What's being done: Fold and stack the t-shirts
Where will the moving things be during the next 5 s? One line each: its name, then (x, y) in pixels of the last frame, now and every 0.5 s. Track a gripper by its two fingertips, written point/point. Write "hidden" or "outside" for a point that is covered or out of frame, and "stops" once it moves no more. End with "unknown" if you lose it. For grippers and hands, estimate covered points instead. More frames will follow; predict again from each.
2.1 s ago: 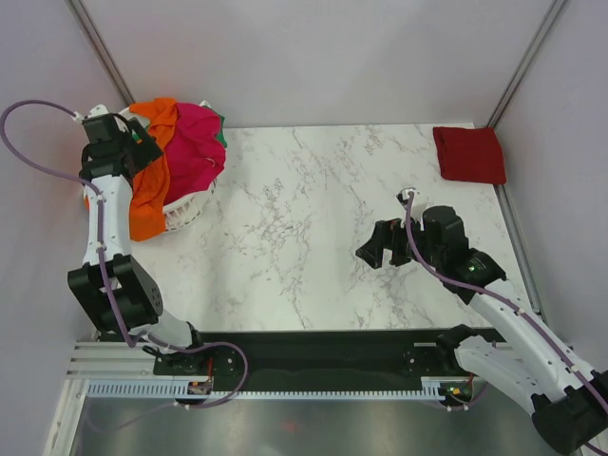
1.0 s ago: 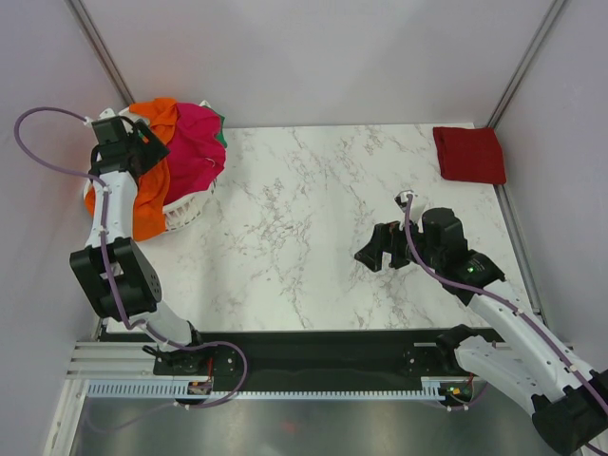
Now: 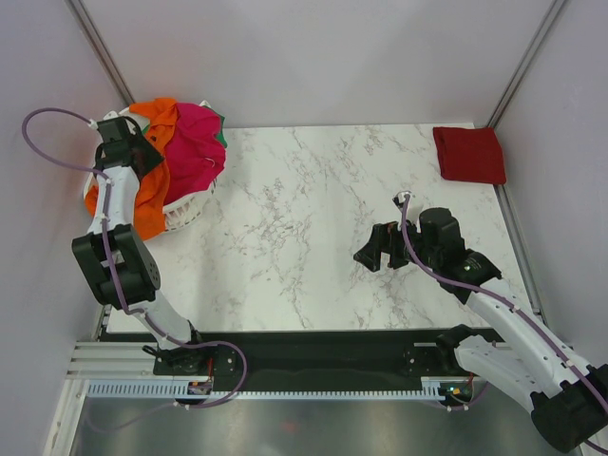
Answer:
orange t-shirt: (143, 176) (157, 151) (174, 121) (222, 157) (279, 239) (297, 258) (298, 258) (310, 250) (351, 220) stops
robot's left gripper: (153, 164)/(161, 158) (157, 158)/(157, 158) (180, 47)/(180, 47) outside (281, 156)/(290, 147) (266, 183)/(294, 178) (242, 202)/(271, 199) (219, 218)/(249, 212) (218, 226)/(247, 220) (229, 239)/(255, 234) (240, 242)/(264, 238)
robot's right gripper: (355, 256)/(378, 248) (355, 256)/(378, 249) (355, 256)/(379, 249) (369, 241)/(396, 234) (387, 219)/(419, 220) (347, 248)/(374, 245) (325, 293)/(347, 287) (351, 280)/(351, 280) (396, 195)/(425, 204) (399, 256)/(418, 265) (393, 264)/(408, 272)

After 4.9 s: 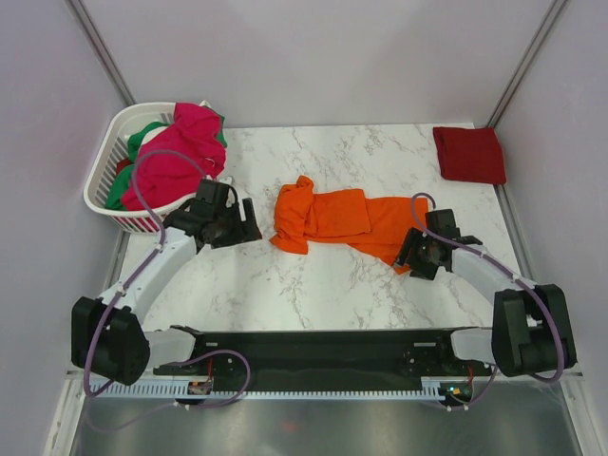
robot's left gripper: (235, 242)/(260, 237) (286, 242)/(309, 245) (305, 246)/(326, 252) (301, 245)/(319, 250) (283, 237)/(304, 243) (293, 247)/(321, 253) (305, 240)/(331, 243) (300, 242)/(323, 245) (300, 246)/(316, 248) (305, 245)/(305, 245) (298, 209)/(298, 209)
robot's right gripper: (393, 265)/(410, 273) (398, 266)/(398, 266) (395, 265)/(395, 265) (395, 265)/(395, 265) (394, 264)/(394, 264) (393, 264)/(393, 264) (392, 264)/(392, 264) (392, 264)/(392, 264) (391, 264)/(391, 264) (391, 264)/(391, 264) (396, 242)/(396, 242)

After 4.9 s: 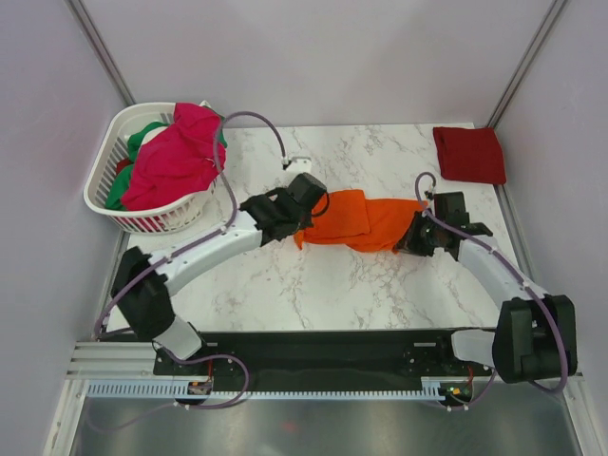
orange t-shirt: (351, 219) (331, 221) (317, 246) (316, 274) (316, 284) (316, 284) (316, 284) (318, 250) (307, 227) (315, 231) (325, 235)
robot's left gripper: (300, 215)/(300, 215) (226, 154)/(226, 154) (190, 176)/(190, 176) (227, 244)/(227, 244) (227, 257)/(227, 257) (226, 259)/(226, 259) (226, 259)/(226, 259) (201, 214)/(201, 214) (119, 162)/(119, 162) (248, 84)/(248, 84) (245, 145)/(273, 148)
robot's right gripper: (395, 248)/(395, 248) (438, 169)/(438, 169) (433, 217)/(459, 230) (404, 252)/(425, 265) (370, 247)/(388, 254) (367, 248)/(380, 252) (370, 252)/(370, 252) (392, 191)/(392, 191) (516, 161)/(516, 161) (459, 127)/(459, 127) (423, 163)/(448, 174)

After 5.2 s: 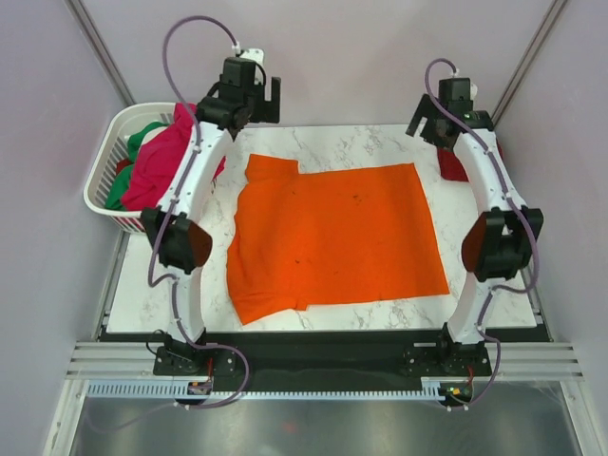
orange t-shirt: (330, 237) (330, 237) (336, 232) (347, 222) (352, 217) (352, 217) (352, 217) (352, 217) (353, 217) (343, 212) (341, 211)
robot's left gripper: (242, 110)/(274, 113) (259, 164)/(283, 166) (267, 170)/(289, 171) (282, 158)/(305, 158) (269, 124)/(296, 123) (249, 210)/(276, 207) (276, 215)/(302, 212) (291, 172)/(314, 167) (286, 175)/(308, 170) (259, 167)/(281, 160) (267, 147)/(292, 141)
robot's right gripper: (413, 135)/(441, 146) (370, 184)/(394, 192) (380, 169)/(401, 180) (406, 148)/(423, 163) (379, 143)/(399, 155) (394, 197)/(421, 208) (370, 173)/(393, 183) (379, 136)/(392, 144) (393, 147)/(402, 154) (410, 141)/(424, 152) (397, 125)/(415, 138)

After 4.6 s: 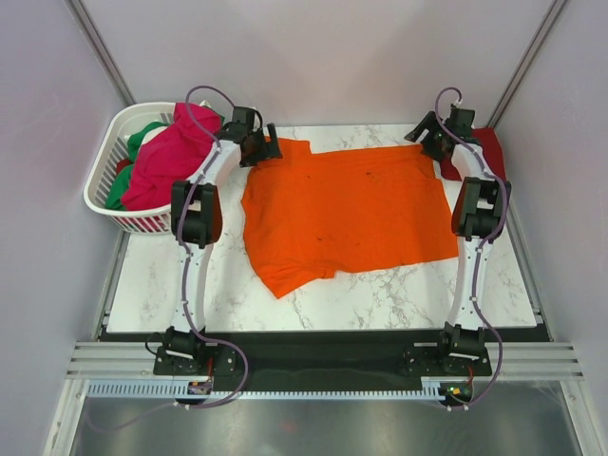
robot's left gripper: (259, 163)/(282, 157) (263, 149)/(289, 143) (261, 282)/(288, 281) (255, 303)/(281, 298) (259, 302)/(281, 297) (277, 289)/(277, 289) (283, 264)/(290, 262) (268, 281)/(284, 278) (268, 305)/(293, 305) (288, 287)/(288, 287) (287, 222)/(298, 220)
robot's right gripper: (407, 139)/(422, 151) (399, 120)/(418, 134) (343, 244)/(365, 247) (329, 283)/(351, 283) (317, 275)/(335, 275) (325, 277)/(325, 277) (320, 262)/(334, 262) (320, 267)/(344, 267) (327, 272)/(353, 271) (340, 280)/(366, 277) (341, 279)/(368, 275)

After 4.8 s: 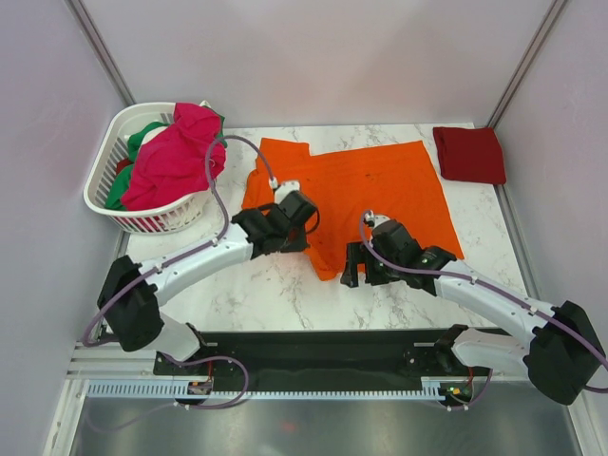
orange t-shirt: (346, 205) (346, 206) (346, 206) (347, 206) (347, 206) (347, 206) (345, 212) (343, 218) stops
robot's left gripper: (299, 243)/(300, 243) (280, 233)/(303, 231) (250, 235)/(275, 233) (219, 253)/(249, 252) (219, 253)/(249, 252) (220, 254)/(250, 252) (218, 253)/(249, 251) (232, 272)/(257, 267) (262, 292)/(285, 289) (281, 291)/(288, 291) (281, 302)/(281, 302)
robot's right gripper: (342, 280)/(369, 277) (343, 278)/(370, 274) (321, 261)/(347, 255) (307, 254)/(329, 239) (320, 248)/(332, 239) (326, 245)/(326, 245) (320, 287)/(320, 287) (325, 310)/(345, 287) (329, 274)/(358, 260) (334, 278)/(363, 265) (335, 278)/(364, 265)

